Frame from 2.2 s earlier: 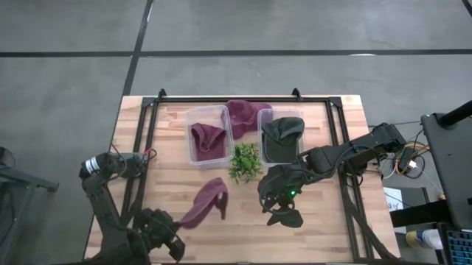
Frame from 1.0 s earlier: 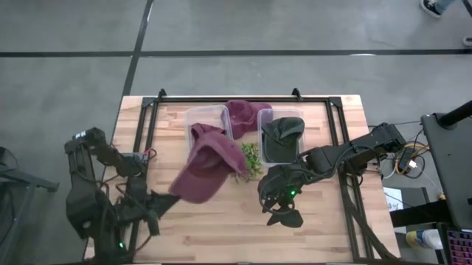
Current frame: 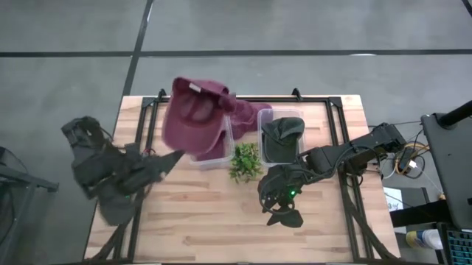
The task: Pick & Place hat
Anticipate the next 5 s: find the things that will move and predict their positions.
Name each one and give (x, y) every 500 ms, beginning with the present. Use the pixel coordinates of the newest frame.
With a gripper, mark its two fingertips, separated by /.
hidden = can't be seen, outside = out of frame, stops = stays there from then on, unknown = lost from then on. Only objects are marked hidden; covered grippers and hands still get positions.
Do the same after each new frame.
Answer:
maroon cap with white tag: (197, 115) (200, 120) (203, 126) (206, 131) stops
robot's left gripper: (184, 151)/(184, 151) (214, 137)/(214, 137) (209, 146)/(209, 146) (201, 154)/(201, 154) (206, 155)/(206, 154) (205, 153)/(211, 147) (199, 154)/(204, 149) (197, 159)/(204, 157) (194, 171)/(200, 177) (197, 159)/(198, 173) (206, 153)/(202, 166)

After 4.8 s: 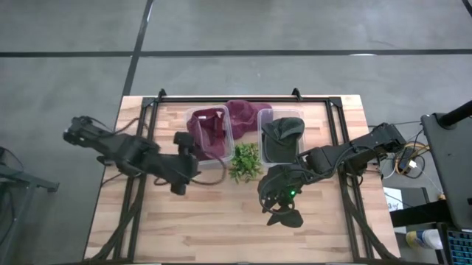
robot's left gripper: (204, 156)/(202, 171) (208, 148)/(201, 158) (210, 145)/(205, 153) (209, 148)/(204, 156) (207, 141)/(205, 144) (208, 155)/(208, 155) (210, 145)/(209, 147) (210, 151)/(209, 154) (206, 149)/(205, 152) stops

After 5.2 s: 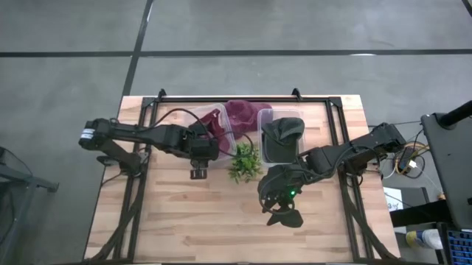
robot's left gripper: (208, 149)/(209, 158) (204, 133)/(208, 150) (199, 130)/(206, 145) (205, 137)/(213, 147) (208, 134)/(215, 146) (208, 126)/(212, 140) (208, 124)/(212, 138) (207, 119)/(213, 132) (206, 117)/(212, 129) stops
robot's right gripper: (268, 226)/(263, 214) (268, 226)/(263, 214) (264, 223)/(258, 212) (257, 224)/(250, 212) (239, 210)/(237, 198) (242, 150)/(248, 142) (265, 112)/(274, 107) (278, 89)/(286, 87) (270, 101)/(276, 102) (269, 109)/(275, 109) (266, 110)/(272, 110)

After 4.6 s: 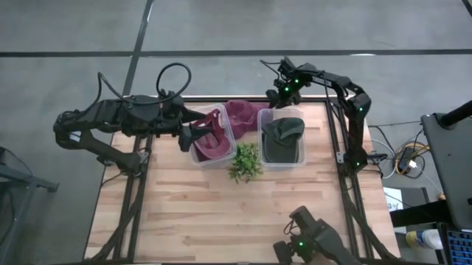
maroon cap: (244, 117) (244, 117) (243, 116) (246, 104) (252, 80) (246, 76) (229, 99) (209, 128) (204, 128) stops
robot's left gripper: (205, 115)/(212, 127) (205, 115)/(212, 127) (205, 115)/(212, 127) (205, 115)/(212, 127) (205, 114)/(212, 127) (193, 97)/(204, 107) (175, 87)/(184, 96) (164, 83)/(172, 92) stops
robot's right gripper: (268, 108)/(275, 109) (264, 109)/(270, 109) (261, 104)/(261, 104) (263, 91)/(263, 91) (272, 73)/(272, 73) (269, 78)/(269, 78) (243, 107)/(243, 106) (224, 144)/(224, 143) (215, 148)/(215, 146) (214, 156)/(217, 148) (218, 172)/(222, 160)

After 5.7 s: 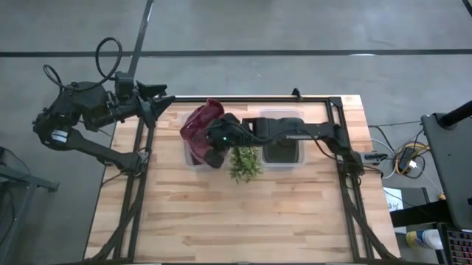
maroon cap: (204, 130) (204, 130) (205, 132) (206, 133) (206, 133) (206, 133) (206, 133) (206, 135) (206, 139) stops
robot's left gripper: (167, 86)/(176, 96) (167, 86)/(176, 96) (167, 86)/(176, 96) (181, 98)/(189, 111) (201, 124)/(204, 132) (209, 136)/(209, 136) (207, 138)/(207, 138) (206, 147)/(206, 147) (205, 153)/(205, 153) (210, 149)/(210, 149) (219, 139)/(219, 139)
robot's right gripper: (206, 141)/(206, 141) (205, 149)/(205, 149) (208, 151)/(208, 151) (218, 126)/(218, 126) (246, 129)/(246, 128) (249, 135)/(249, 135) (249, 134)/(249, 134) (249, 133)/(249, 133) (249, 133)/(249, 133) (249, 132)/(249, 132) (252, 126)/(252, 126)

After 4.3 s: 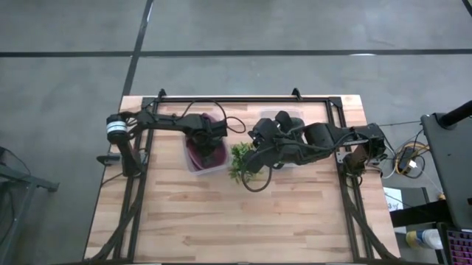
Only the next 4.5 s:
robot's left gripper: (205, 153)/(205, 153) (211, 143)/(211, 143) (217, 122)/(217, 122) (185, 103)/(184, 105) (169, 106)/(169, 106) (154, 105)/(154, 105) (169, 129)/(169, 129) (170, 146)/(170, 146) (176, 149)/(176, 149) (181, 144)/(181, 144)
robot's right gripper: (249, 133)/(249, 133) (248, 131)/(248, 131) (253, 128)/(253, 128) (220, 131)/(221, 127) (246, 126)/(246, 126) (281, 122)/(281, 122) (289, 140)/(289, 140) (297, 151)/(297, 151) (302, 154)/(302, 154) (300, 156)/(300, 156)

